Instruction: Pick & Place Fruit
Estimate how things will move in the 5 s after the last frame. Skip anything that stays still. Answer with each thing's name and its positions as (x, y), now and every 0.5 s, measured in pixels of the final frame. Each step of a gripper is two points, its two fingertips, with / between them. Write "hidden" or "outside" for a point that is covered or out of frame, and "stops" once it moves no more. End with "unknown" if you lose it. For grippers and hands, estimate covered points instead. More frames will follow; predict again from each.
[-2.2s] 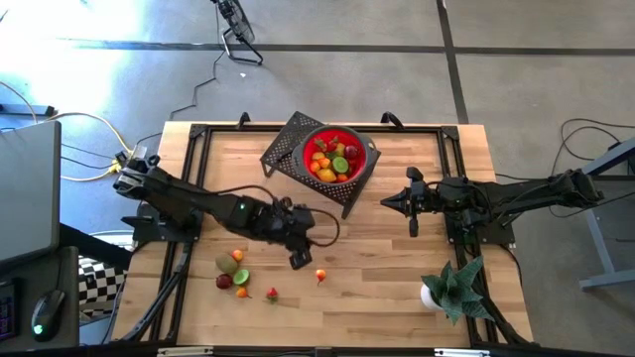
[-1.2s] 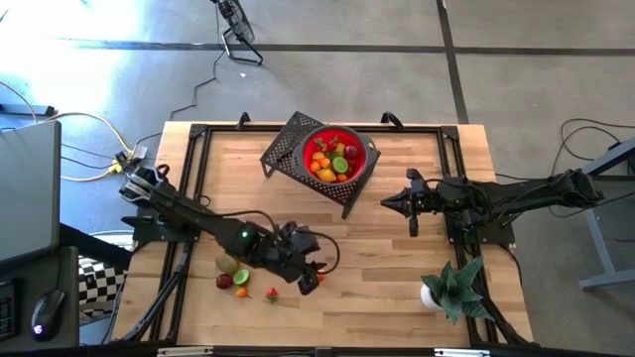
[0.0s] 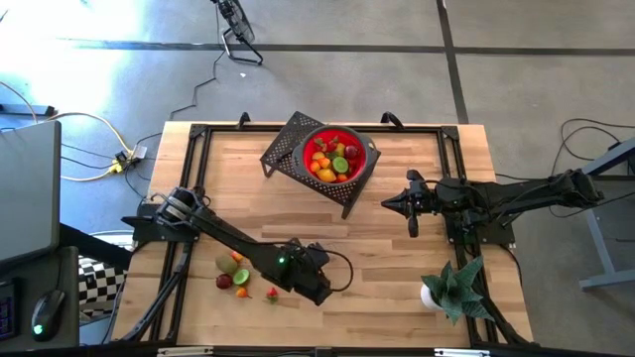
robot's left gripper: (315, 259)/(323, 272) (317, 263)/(324, 276) (321, 264)/(329, 277) (321, 269)/(329, 282) (320, 270)/(328, 282) (320, 269)/(328, 282) (321, 268)/(328, 280) (322, 268)/(330, 280) (324, 269)/(329, 277) (325, 270)/(329, 277) (331, 265)/(335, 272)

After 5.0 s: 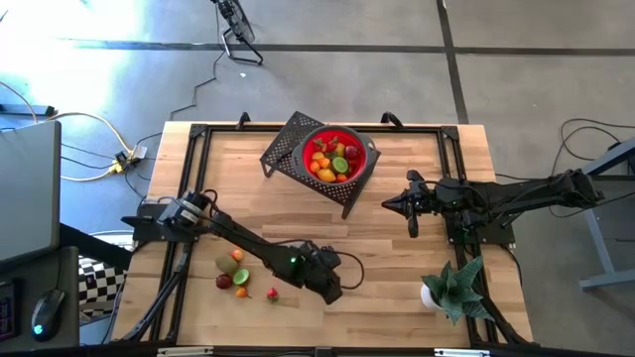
yellow-red cherry: hidden hidden hidden (357, 164) hidden hidden hidden hidden hidden (337, 152) (337, 152)
robot's left gripper: (331, 265)/(335, 272) (350, 251)/(353, 260) (357, 211)/(360, 220) (351, 161)/(356, 168) (337, 142)/(343, 148) (338, 147)/(344, 153) (337, 145)/(346, 154) (333, 141)/(342, 152) (323, 154)/(330, 166) (329, 177)/(330, 180) (346, 232)/(346, 232)

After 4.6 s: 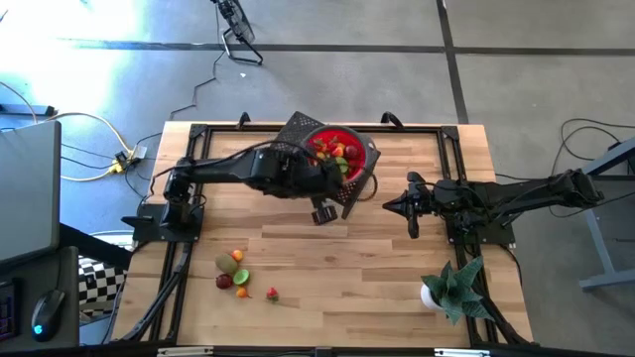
robot's left gripper: (330, 183)/(331, 184) (347, 238)/(347, 238) (334, 239)/(334, 239) (297, 251)/(297, 251) (278, 278)/(278, 279) (285, 287)/(285, 287) (286, 285)/(286, 285) (267, 294)/(267, 294) (269, 304)/(271, 304) (263, 301)/(277, 300) (267, 306)/(282, 306)

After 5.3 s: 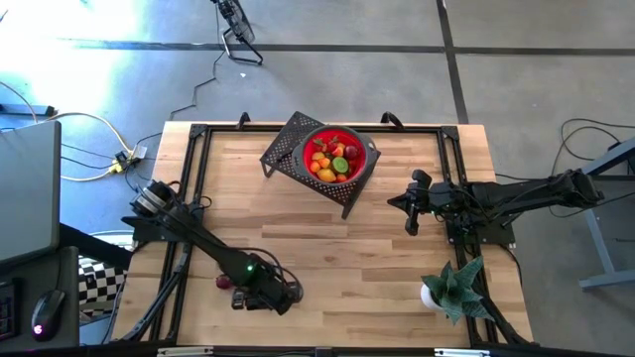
red strawberry: hidden hidden hidden hidden hidden hidden hidden hidden hidden (352, 235) (350, 219)
robot's left gripper: (266, 308)/(281, 306) (263, 307)/(278, 304) (264, 306)/(279, 303) (266, 307)/(280, 304) (270, 305)/(276, 304) (271, 303)/(273, 303) (272, 304)/(273, 304) (284, 303)/(284, 303) (304, 287)/(304, 287) (340, 253)/(340, 253) (344, 219)/(344, 219)
robot's right gripper: (388, 202)/(388, 201) (388, 202)/(388, 202) (388, 202)/(388, 202) (388, 202)/(388, 202) (388, 202)/(388, 202) (388, 202)/(388, 202) (388, 202)/(388, 202) (388, 202)/(388, 202) (387, 201)/(387, 201) (385, 199)/(385, 199) (385, 189)/(385, 189)

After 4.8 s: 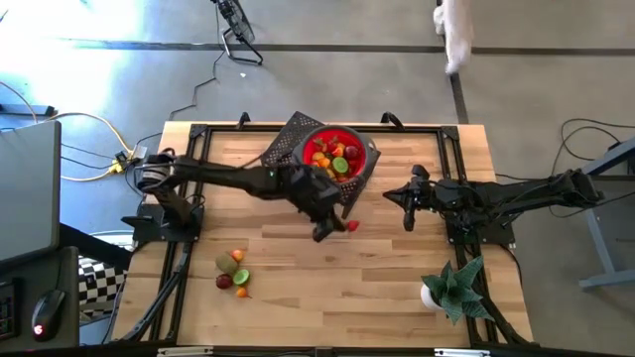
red strawberry: (351, 226) (348, 208) (332, 165) (330, 159) (327, 153) stops
robot's left gripper: (345, 231)/(345, 231) (340, 213)/(340, 213) (322, 169)/(322, 169) (326, 151)/(326, 151) (317, 157)/(317, 157) (319, 155)/(320, 157) (320, 138)/(323, 145) (306, 161)/(306, 162) (287, 210)/(287, 210) (291, 258)/(291, 258) (277, 246)/(277, 246)

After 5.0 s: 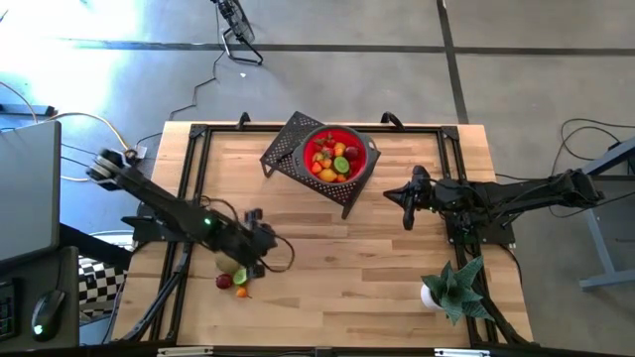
brown kiwi: (226, 264) (226, 264) (226, 264) (226, 264) (226, 264) (226, 264) hidden (257, 276) (276, 271) (277, 262) hidden
green lime half: (241, 277) (241, 277) (241, 277) (241, 277) (241, 277) (241, 277) (247, 283) (255, 292) stops
robot's left gripper: (277, 246)/(277, 246) (257, 246)/(257, 246) (244, 261)/(244, 261) (234, 269)/(234, 269) (207, 254)/(207, 254) (213, 256)/(213, 256) (224, 262)/(224, 262) (248, 269)/(248, 269) (263, 269)/(263, 269) (270, 264)/(270, 264) (273, 257)/(273, 257)

